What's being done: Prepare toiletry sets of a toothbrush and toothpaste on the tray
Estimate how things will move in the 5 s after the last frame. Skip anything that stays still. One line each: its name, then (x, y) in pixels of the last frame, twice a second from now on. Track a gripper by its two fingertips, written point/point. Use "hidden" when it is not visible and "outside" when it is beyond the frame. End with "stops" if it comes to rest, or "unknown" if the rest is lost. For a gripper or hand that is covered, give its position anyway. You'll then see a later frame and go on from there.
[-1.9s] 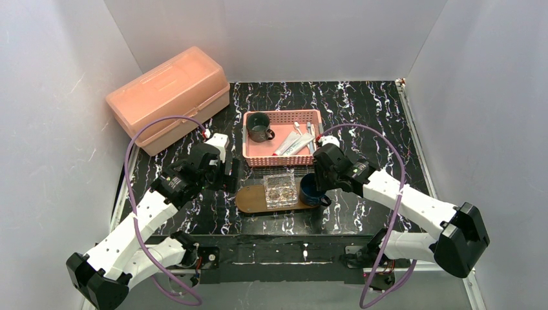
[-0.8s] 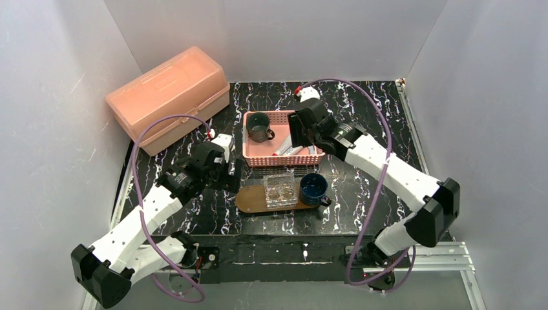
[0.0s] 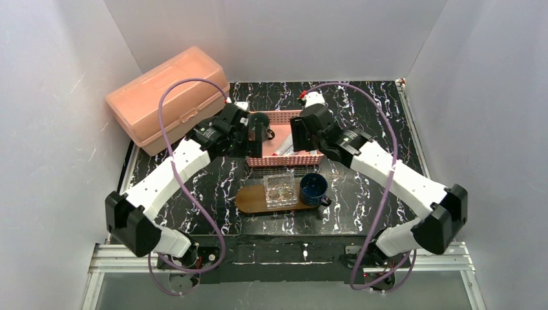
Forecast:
robot's left gripper: (235, 150)/(260, 153) (247, 147)/(268, 142) (243, 145)/(262, 135) (248, 142)/(263, 132) (253, 139)/(264, 131) (252, 138)/(261, 130) (252, 136)/(258, 130) (254, 134)/(254, 134) (255, 131)/(255, 131) (253, 119)/(253, 119) (241, 134)/(242, 134)
robot's right gripper: (294, 140)/(311, 137) (309, 143)/(327, 140) (316, 146)/(334, 144) (317, 148)/(336, 146) (318, 150)/(337, 147) (319, 153)/(337, 150) (318, 154)/(337, 151) (319, 156)/(337, 152) (319, 155)/(338, 152) (321, 154)/(345, 151) (307, 132)/(330, 126)

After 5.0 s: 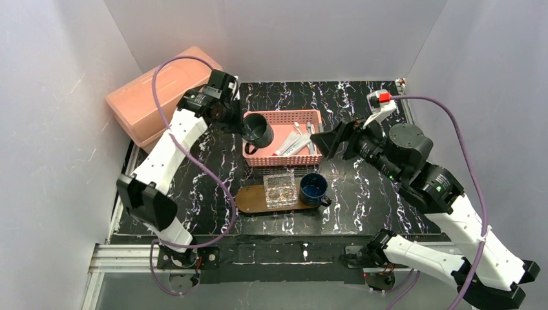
dark green mug: (258, 131) (243, 167) (238, 190) (241, 192) (245, 193) stops
robot's left gripper: (244, 130)/(245, 130) (229, 166)/(230, 166) (226, 188)/(226, 188) (231, 190)/(231, 190) (234, 189)/(234, 189) (236, 189)/(236, 189) (233, 188)/(243, 190) (232, 179)/(247, 183) (232, 174)/(248, 178) (229, 170)/(246, 174) (227, 162)/(246, 168)
robot's right gripper: (311, 134)/(334, 129) (286, 134)/(308, 127) (284, 133)/(306, 127) (284, 141)/(306, 136) (288, 142)/(310, 137) (289, 144)/(310, 139) (287, 131)/(307, 130) (286, 124)/(305, 129) (289, 120)/(309, 126) (283, 110)/(307, 113) (273, 105)/(299, 101)

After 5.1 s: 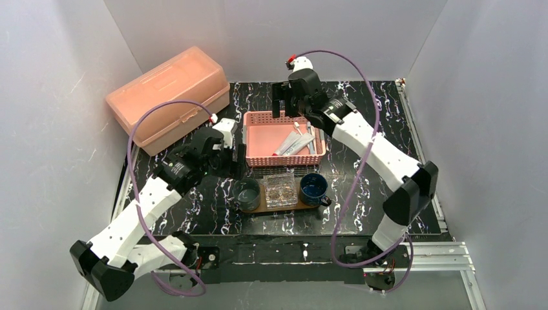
toothpaste tube with dark cap: (298, 145) (298, 145) (298, 145) (298, 145) (297, 145) (294, 145) (291, 145) (289, 145) (289, 145) (287, 145) (283, 142)
toothpaste tube with red cap: (287, 144) (287, 144) (287, 144) (286, 144) (286, 144) (283, 144) (280, 144) (278, 144) (278, 144) (277, 144) (274, 142)
robot's right gripper: (274, 106)/(300, 103) (286, 122)/(310, 118) (286, 135)/(305, 131) (288, 145)/(305, 140) (290, 146)/(303, 141) (288, 144)/(298, 141) (278, 142)/(291, 139) (277, 139)/(294, 135) (280, 143)/(299, 142) (276, 141)/(295, 144) (275, 136)/(289, 139)

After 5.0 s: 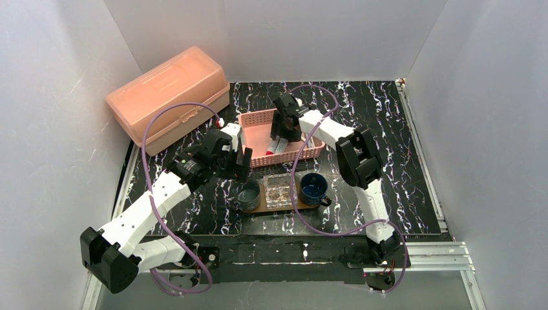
toothpaste tube with dark cap: (283, 142) (280, 140) (279, 138) (278, 137) (279, 119) (282, 121) (286, 123) (280, 119) (271, 119) (271, 121) (271, 126)
white toothbrush: (296, 134) (289, 132) (285, 130) (283, 130) (272, 103) (278, 129) (281, 130) (282, 131) hidden (281, 131) (281, 130)
robot's left gripper: (225, 164)/(248, 173) (225, 164)/(248, 173) (225, 165)/(248, 173) (225, 165)/(248, 173) (232, 166)/(254, 175) (244, 165)/(265, 173) (255, 165)/(275, 170) (269, 157)/(286, 160) (275, 146)/(287, 148) (277, 151)/(283, 153) (279, 155)/(281, 156)
robot's right gripper: (274, 137)/(290, 140) (279, 136)/(285, 137) (276, 138)/(284, 140) (277, 137)/(281, 138) (278, 112)/(283, 112) (281, 115)/(285, 116) (285, 118)/(289, 118) (280, 118)/(283, 119) (267, 123)/(270, 124) stops

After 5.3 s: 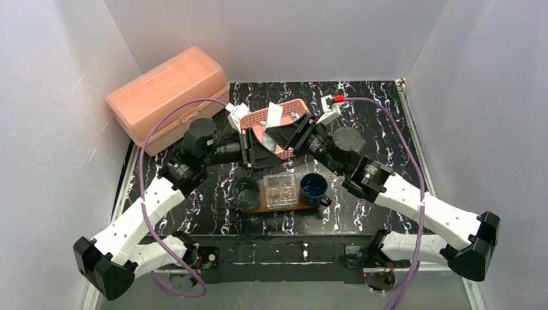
toothpaste tube with dark cap: (271, 128) (273, 142) (270, 161) (266, 179) (264, 186) (264, 191) (268, 194) (274, 188) (280, 180) hidden hidden
robot's left gripper: (279, 160)/(281, 161) (276, 173)/(277, 175) (269, 194)/(269, 197) (261, 212)/(258, 216) (259, 219)/(257, 223) (259, 223)/(256, 227) (264, 207)/(262, 221) (242, 179)/(257, 193) (222, 171)/(244, 183) (218, 170)/(241, 181) (217, 169)/(240, 180)
robot's right gripper: (268, 128)/(275, 129) (273, 134)/(288, 130) (270, 158)/(282, 138) (274, 181)/(275, 156) (270, 184)/(269, 170) (267, 181)/(267, 181) (271, 185)/(271, 185) (280, 179)/(280, 178) (286, 165)/(286, 165) (277, 161)/(277, 161) (277, 166)/(277, 166)

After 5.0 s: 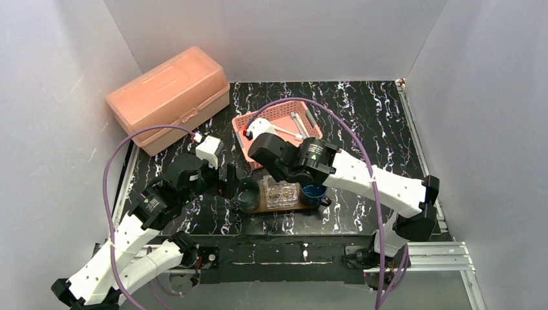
robot's right gripper: (277, 165)/(277, 165) (275, 169)/(275, 169) (275, 170)/(276, 170) (274, 173)/(274, 173) (271, 175)/(276, 172) (260, 163)/(273, 155) (262, 141)/(279, 133) (264, 143)/(282, 138) (260, 145)/(278, 142) (262, 143)/(272, 142) (263, 143)/(269, 142)

